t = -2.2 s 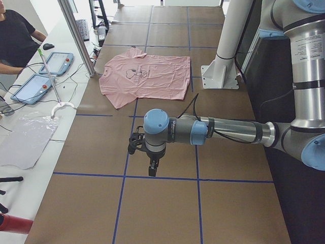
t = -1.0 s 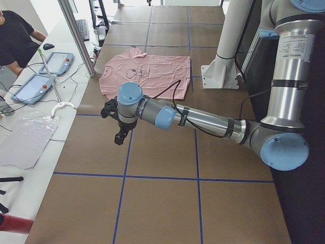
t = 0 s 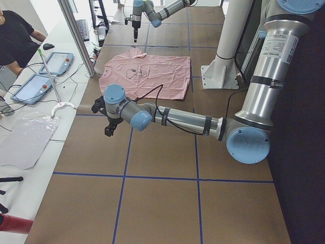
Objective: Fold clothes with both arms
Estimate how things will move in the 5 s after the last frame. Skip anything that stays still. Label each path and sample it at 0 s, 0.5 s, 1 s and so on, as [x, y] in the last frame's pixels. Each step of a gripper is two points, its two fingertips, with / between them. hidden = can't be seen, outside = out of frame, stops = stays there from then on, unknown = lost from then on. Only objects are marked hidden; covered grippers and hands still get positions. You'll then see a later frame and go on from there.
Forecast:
robot's left gripper: [112, 134]/[121, 121] [111, 131]/[120, 118] [111, 131]/[120, 118] [111, 131]/[120, 118] [111, 131]/[120, 118] [111, 132]/[120, 119] [111, 132]/[120, 119] [111, 131]/[120, 118] [111, 131]/[120, 118] [109, 130]/[118, 117] [113, 116]/[117, 104]
robot's right gripper: [136, 43]/[135, 39] [136, 49]/[136, 44] [136, 51]/[135, 46] [135, 51]/[135, 48] [133, 49]/[133, 49] [133, 53]/[133, 53] [129, 62]/[129, 61] [127, 62]/[127, 62] [125, 63]/[125, 63] [126, 65]/[126, 61] [134, 57]/[136, 52]

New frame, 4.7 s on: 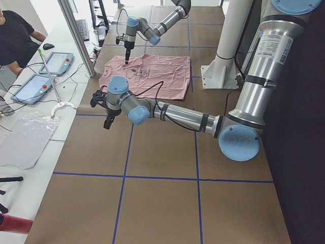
robot's left gripper: [108, 127]/[115, 114] [116, 111]/[118, 100] [115, 110]/[117, 100] [116, 111]/[119, 102] [117, 112]/[119, 104] [117, 109]/[118, 105] [117, 100]/[117, 100] [121, 81]/[121, 81] [125, 78]/[125, 77] [127, 79]/[127, 70] [136, 81]/[137, 71]
robot's right gripper: [127, 65]/[128, 60] [137, 52]/[139, 47] [141, 42]/[142, 36] [140, 38]/[141, 33] [140, 37]/[141, 32] [140, 37]/[141, 32] [140, 37]/[141, 32] [141, 37]/[142, 32] [141, 38]/[142, 33] [141, 38]/[143, 33] [150, 37]/[151, 33]

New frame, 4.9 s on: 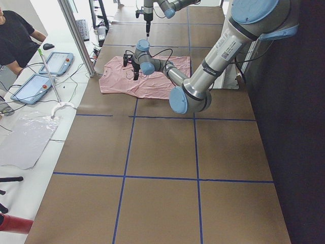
robot's left gripper: [135, 80]/[135, 70] [149, 82]/[150, 72] [156, 83]/[157, 73] [156, 84]/[157, 73] [157, 84]/[158, 74] [157, 84]/[158, 74] [157, 84]/[158, 74] [158, 84]/[159, 73] [166, 85]/[165, 75] [186, 92]/[181, 83] [188, 96]/[184, 87]
robot's right gripper: [149, 37]/[150, 33] [164, 38]/[165, 34] [177, 49]/[178, 45] [186, 57]/[186, 51] [188, 59]/[188, 53] [189, 60]/[189, 55] [189, 60]/[189, 57] [189, 58]/[189, 58] [188, 57]/[188, 57] stops

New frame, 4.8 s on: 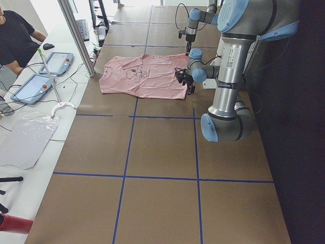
robot's left gripper: [188, 95]/[184, 86] [186, 96]/[184, 87] [185, 97]/[184, 88] [184, 100]/[183, 91] [184, 100]/[184, 91] [184, 101]/[184, 92] [184, 101]/[184, 93] [184, 99]/[184, 96] [184, 95]/[184, 94] [188, 87]/[188, 87] [193, 81]/[193, 80]
robot's right gripper: [187, 56]/[187, 56] [187, 56]/[187, 56] [187, 56]/[187, 56] [187, 56]/[187, 56] [187, 56]/[187, 56] [187, 56]/[187, 56] [187, 56]/[187, 56] [187, 56]/[187, 56] [187, 56]/[187, 55] [189, 52]/[189, 52] [196, 45]/[196, 45]

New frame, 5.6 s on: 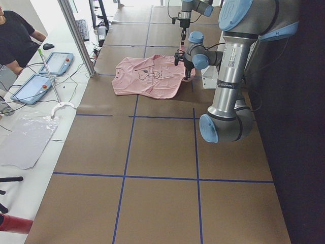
pink t-shirt: [151, 76] [147, 76] [142, 77] [137, 77] stops
robot's left gripper: [187, 79]/[187, 79] [164, 85]/[164, 85] [141, 91]/[141, 91] [130, 94]/[130, 93] [128, 94]/[128, 94] [127, 95]/[127, 95] [127, 96]/[127, 94] [125, 96]/[125, 88] [127, 91]/[127, 81] stops
robot's right gripper: [183, 46]/[183, 46] [160, 45]/[160, 45] [146, 47]/[146, 47] [135, 47]/[135, 47] [126, 49]/[126, 49] [124, 49]/[124, 49] [125, 50]/[125, 50] [125, 51]/[128, 47] [142, 50]/[145, 46] [157, 56]/[160, 52] [158, 59]/[160, 54]

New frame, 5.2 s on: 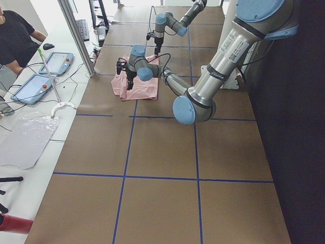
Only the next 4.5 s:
pink t-shirt: [137, 78] [137, 78] [138, 77] [155, 69] [169, 65] [176, 64] stops
robot's left gripper: [128, 90]/[128, 80] [129, 91]/[128, 81] [129, 90]/[129, 80] [131, 87]/[131, 77] [133, 86]/[133, 76] [146, 83]/[145, 73] [168, 84]/[165, 76] [170, 87]/[167, 79] [169, 86]/[167, 81] [167, 83]/[167, 83]
robot's right gripper: [157, 59]/[159, 54] [157, 59]/[158, 56] [158, 57]/[158, 57] [176, 52]/[176, 52] [204, 51]/[204, 51] [198, 52]/[199, 49] [185, 46]/[187, 43] [182, 44]/[184, 42] stops

